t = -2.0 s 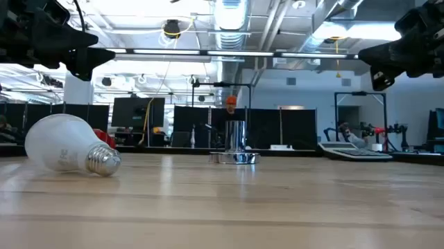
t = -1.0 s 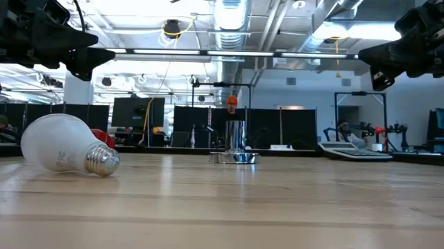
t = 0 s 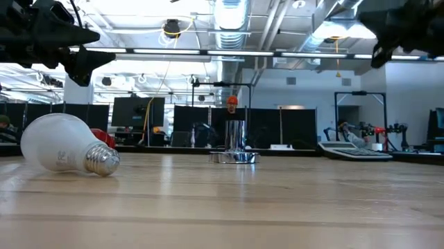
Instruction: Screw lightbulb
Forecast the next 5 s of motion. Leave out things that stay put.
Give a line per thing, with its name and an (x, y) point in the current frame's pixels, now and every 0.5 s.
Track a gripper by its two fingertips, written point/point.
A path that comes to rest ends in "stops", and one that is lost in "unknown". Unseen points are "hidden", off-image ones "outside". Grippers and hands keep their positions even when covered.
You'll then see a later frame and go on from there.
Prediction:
white lightbulb: (67, 144) (69, 144) (69, 144) (69, 144) (69, 144) (70, 143) (87, 143) (101, 143) (130, 90) (157, 41) (177, 20)
left gripper: (99, 37)/(115, 55) (101, 30)/(116, 52) (97, 40)/(114, 62) (86, 104)/(101, 100) (50, 135)/(79, 119) (37, 143)/(66, 133) (46, 148)/(75, 137) (65, 118)/(95, 119) (95, 41)/(118, 58) (124, 1)/(140, 25) (148, 3)/(161, 31)
right gripper: (357, 15)/(359, 19) (336, 6)/(334, 15) (268, 18)/(268, 27) (208, 66)/(213, 77) (157, 89)/(171, 107) (110, 138)/(134, 153) (102, 154)/(135, 165) (110, 158)/(138, 160) (132, 104)/(152, 105) (154, 53)/(168, 57) (169, 29)/(179, 36)

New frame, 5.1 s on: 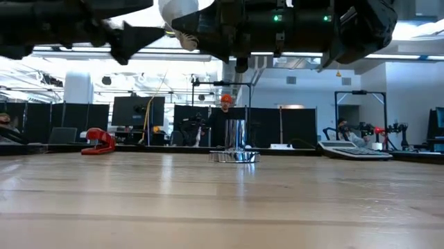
white lightbulb: (181, 15) (182, 15) (182, 15) (180, 43) (185, 61) (193, 63) (194, 61) (196, 59) (197, 60) (211, 64) (227, 70)
left gripper: (153, 3)/(165, 32) (196, 6)/(187, 38) (194, 9)/(186, 35) (189, 51)/(189, 62) (189, 78)/(193, 81) (194, 82)/(199, 84) (196, 80)/(200, 82) (198, 77)/(202, 80) (199, 78)/(203, 80) (192, 94)/(191, 94) (191, 103)/(190, 101)
right gripper: (172, 24)/(182, 32) (172, 24)/(182, 32) (171, 23)/(182, 32) (219, 29)/(224, 46) (226, 24)/(226, 34) (209, 44)/(207, 37) (205, 46)/(203, 37) (200, 48)/(202, 39) (204, 52)/(205, 43) (219, 55)/(215, 45) (234, 61)/(228, 52)

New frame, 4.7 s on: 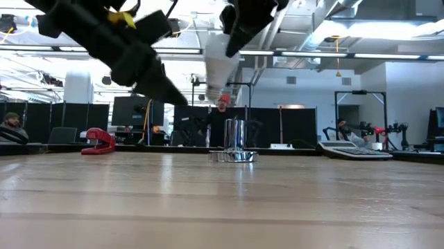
white lightbulb: (220, 65) (231, 74) (236, 79) (238, 94) (236, 102) (231, 101) (229, 101) stops
chrome lamp socket: (234, 144) (234, 144) (234, 144) (236, 143) (233, 143) (228, 144) (227, 144) (223, 143) (220, 143) (221, 143) (225, 143)
left gripper: (187, 104)/(184, 102) (195, 102)/(195, 100) (203, 110)/(205, 106) (210, 112)/(211, 109) (218, 107)/(217, 105) (229, 101)/(225, 100) (234, 105)/(229, 104) (236, 109)/(231, 108) (235, 109)/(231, 109) (235, 110)/(231, 109) (239, 111)/(235, 111)
right gripper: (228, 56)/(221, 46) (238, 64)/(232, 56) (242, 69)/(237, 62) (244, 84)/(239, 76) (242, 92)/(237, 83) (237, 91)/(233, 82) (235, 92)/(231, 82) (228, 91)/(235, 87) (222, 90)/(238, 91) (224, 93)/(237, 91) (231, 96)/(234, 87)

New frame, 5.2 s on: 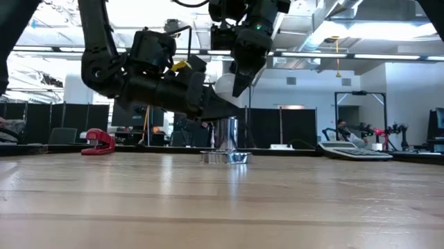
white lightbulb: (229, 100) (239, 98) stops
chrome lamp socket: (226, 143) (234, 144) (239, 144) stops
left gripper: (242, 112)/(237, 111) (251, 111)/(246, 111) (255, 109)/(250, 109) stops
right gripper: (235, 96)/(232, 84) (249, 80)/(240, 76) (258, 72)/(239, 72) (253, 77)/(235, 76) (241, 76)/(239, 74) (230, 77)/(237, 72) (257, 72)/(230, 69) (251, 73)/(224, 68) (259, 73)/(235, 75) (255, 74)/(235, 76) (246, 77)/(232, 77)

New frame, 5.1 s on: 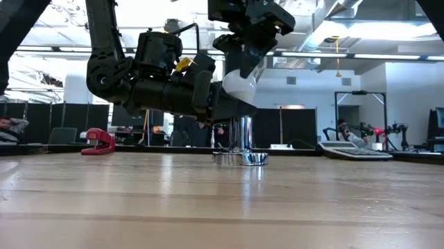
right gripper: (244, 77)/(232, 77) (239, 75)/(238, 74) (231, 75)/(243, 74) (239, 73)/(238, 73) (246, 70)/(233, 72) (245, 71)/(230, 73) (238, 73)/(229, 75) (231, 75)/(228, 77) (245, 39)/(245, 35) (260, 47)/(261, 42) (260, 56)/(259, 54)

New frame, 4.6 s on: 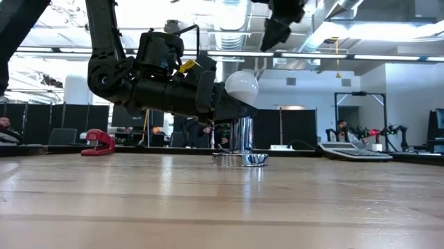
right gripper: (263, 50)/(264, 46) (259, 58)/(257, 56) (255, 65)/(250, 65) (251, 71)/(244, 73) (252, 75)/(243, 75) (252, 79)/(242, 76) (252, 80)/(243, 77) (251, 78)/(247, 74) (252, 75)/(240, 75) (249, 72)/(230, 76) (246, 76)/(227, 79)

